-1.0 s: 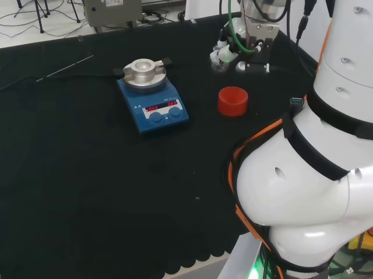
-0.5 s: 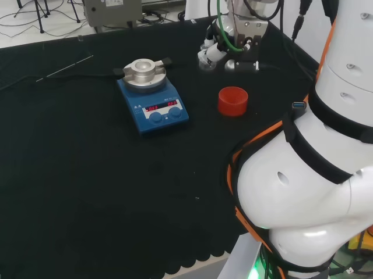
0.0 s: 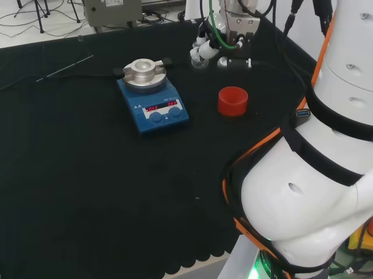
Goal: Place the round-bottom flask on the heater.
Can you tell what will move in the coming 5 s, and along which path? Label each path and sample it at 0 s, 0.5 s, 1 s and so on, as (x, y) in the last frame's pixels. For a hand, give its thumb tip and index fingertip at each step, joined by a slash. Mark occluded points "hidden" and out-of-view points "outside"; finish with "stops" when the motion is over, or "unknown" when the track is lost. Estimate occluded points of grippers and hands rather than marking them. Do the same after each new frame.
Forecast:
small glass round-bottom flask: (198, 59) (177, 51) (158, 49) (149, 51) (145, 53) (141, 56) (142, 58) stops
robot hand: (202, 54)/(197, 45) (180, 45)/(174, 37) (162, 41)/(156, 34) (153, 43)/(147, 36) (149, 46)/(142, 39) (145, 48)/(138, 42) (146, 51)/(139, 45) (146, 53)/(139, 48) (148, 53)/(140, 47) (148, 52)/(141, 40) (149, 50)/(143, 33)

